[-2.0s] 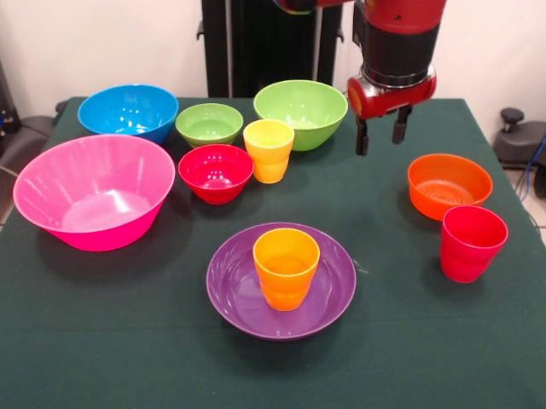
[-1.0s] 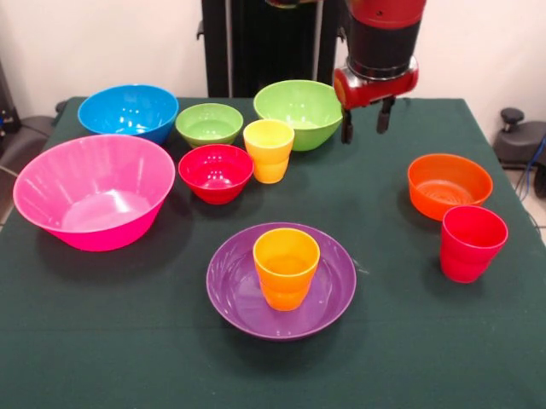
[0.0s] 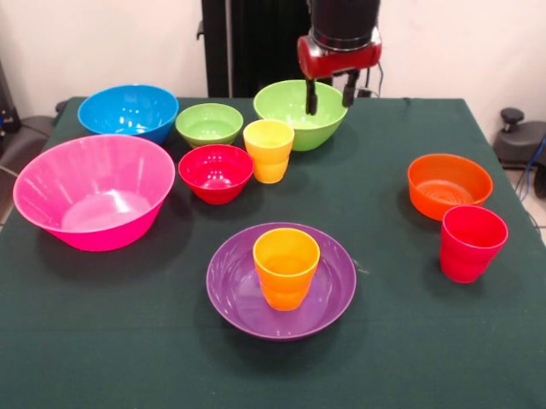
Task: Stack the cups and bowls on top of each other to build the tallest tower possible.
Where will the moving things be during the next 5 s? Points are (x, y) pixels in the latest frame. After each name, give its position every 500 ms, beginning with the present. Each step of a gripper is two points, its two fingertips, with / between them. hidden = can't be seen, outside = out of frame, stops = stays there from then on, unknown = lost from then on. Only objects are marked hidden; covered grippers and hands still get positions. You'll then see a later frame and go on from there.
gripper: (348, 108)/(322, 114) (357, 69)/(331, 69) (361, 58)/(335, 53) (351, 76)/(327, 71) (347, 95)/(322, 90) (346, 101)/(323, 97) (347, 101)/(323, 97) (347, 101)/(323, 97) (347, 100)/(322, 96) (350, 102)/(326, 98) (355, 104)/(331, 100)

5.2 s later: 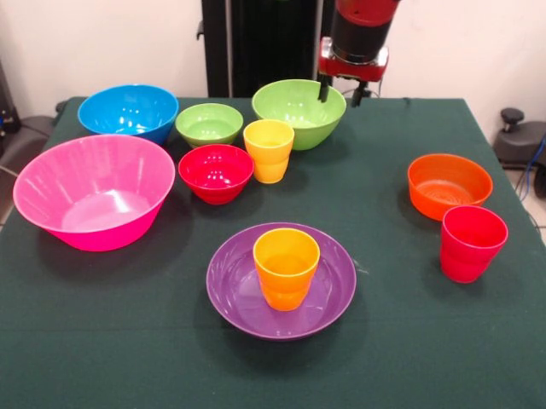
large green bowl: (299, 114) (299, 114) (299, 114) (299, 113) (299, 112) (298, 111) (292, 98) (293, 70) (291, 46) (277, 56) (269, 88)
yellow cup: (269, 151) (269, 151) (269, 151) (269, 151) (269, 151) (270, 151) (273, 176) (282, 194) (287, 196) (283, 195) (278, 195)
gripper: (355, 105)/(331, 101) (348, 116)/(325, 113) (353, 127)/(330, 124) (348, 126)/(336, 125) (339, 125)/(337, 125) (339, 125)/(337, 124) (339, 102)/(339, 102) (339, 75)/(339, 75) (346, 46)/(346, 46) (332, 54)/(332, 54) (322, 85)/(322, 85)

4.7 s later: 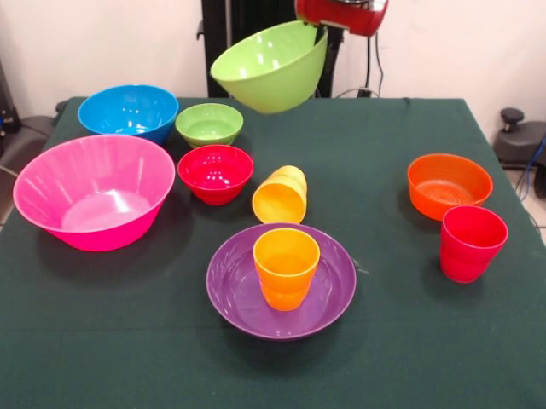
large green bowl: (270, 66) (268, 103) (267, 147) (269, 177) (270, 194) (266, 204) (265, 209) (269, 206) (277, 203) stops
gripper: (326, 68)/(326, 68) (324, 99)/(324, 99) (327, 143)/(327, 143) (330, 183)/(330, 183) (334, 204)/(334, 204) (331, 213)/(331, 213) (328, 220)/(328, 220) (332, 222)/(332, 222) (341, 216)/(341, 216) (339, 219)/(339, 219) (335, 216)/(335, 216)

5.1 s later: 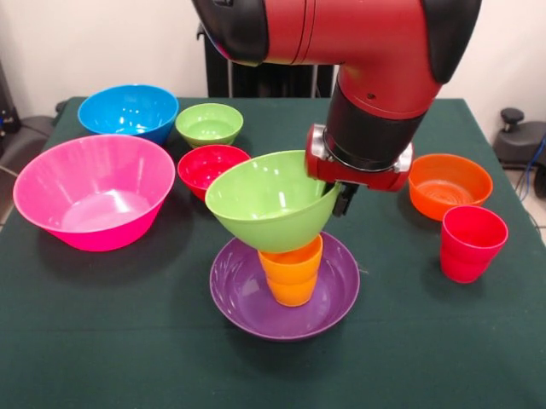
large green bowl: (273, 201) (273, 199) (280, 201) (284, 202) (280, 204) (273, 209) (289, 202) (301, 201) (300, 201) (292, 200) (288, 201)
orange cup: (290, 262) (294, 261) (297, 264) (300, 267) (300, 267) (298, 267) (296, 268) (296, 268) (295, 265) (296, 261) (299, 258)
gripper: (335, 214)/(335, 214) (335, 209)/(335, 209) (342, 215)/(342, 215) (347, 215)/(347, 215) (344, 214)/(344, 214) (338, 217)/(338, 217) (348, 219)/(348, 219) (364, 221)/(364, 221) (361, 223)/(361, 223) (353, 220)/(353, 220) (351, 216)/(351, 216)

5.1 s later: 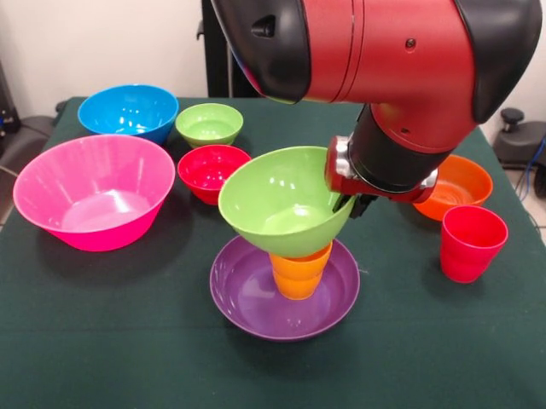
large green bowl: (287, 201) (282, 200) (281, 202) (280, 192) (273, 183) (247, 206) (234, 237) (237, 246) stops
orange cup: (299, 257) (299, 256) (297, 256) (298, 258) (299, 258) (304, 257) (310, 259) stops
gripper: (350, 215)/(350, 215) (346, 208)/(346, 208) (345, 210)/(345, 210) (347, 199)/(347, 199) (336, 174)/(336, 174) (350, 174)/(315, 171) (351, 174)/(315, 172) (351, 176)/(316, 174) (355, 172)/(320, 170) (320, 164)/(284, 163) (269, 147)/(234, 144)

